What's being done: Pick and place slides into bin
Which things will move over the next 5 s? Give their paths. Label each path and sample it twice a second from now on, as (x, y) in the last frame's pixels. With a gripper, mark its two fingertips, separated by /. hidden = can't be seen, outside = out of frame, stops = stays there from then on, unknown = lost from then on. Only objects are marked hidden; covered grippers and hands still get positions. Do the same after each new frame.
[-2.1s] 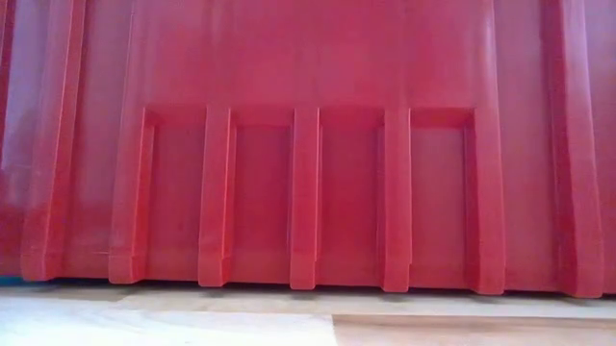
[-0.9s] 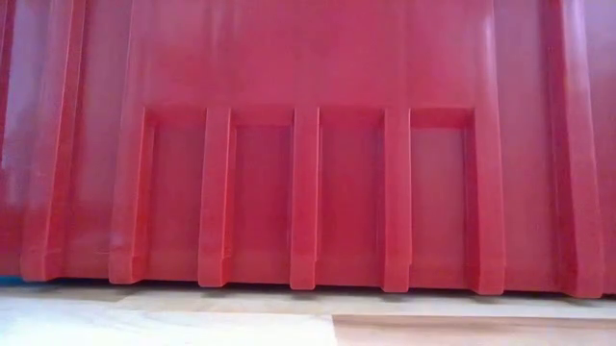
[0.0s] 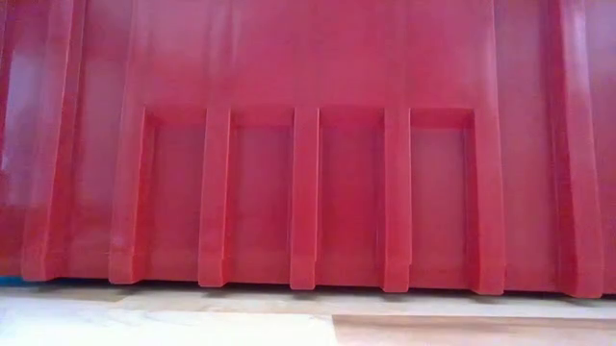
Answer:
red plastic bin: (308, 125) (308, 125) (308, 125) (308, 125) (308, 125) (322, 125) (358, 125) (368, 125) (369, 125) (372, 125) (396, 125)

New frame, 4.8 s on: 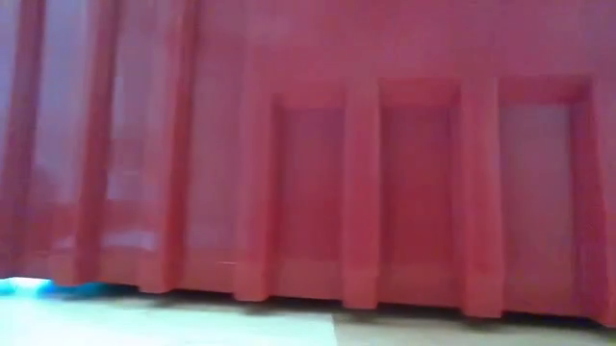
red plastic bin: (377, 125) (423, 125) (452, 125) (459, 125) (465, 125) stops
black robot gripper: outside outside (192, 106)/(212, 106) (192, 104)/(214, 104) (183, 98)/(210, 98) (173, 140)/(202, 140) (170, 182)/(199, 182) (171, 194)/(198, 194) (172, 203)/(195, 203) (174, 208)/(189, 208) outside

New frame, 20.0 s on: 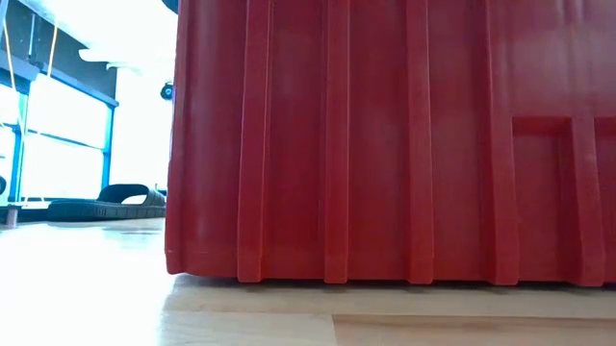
red plastic bin: (465, 125) (465, 125) (465, 125) (473, 125) (480, 126) (480, 126) (474, 127) stops

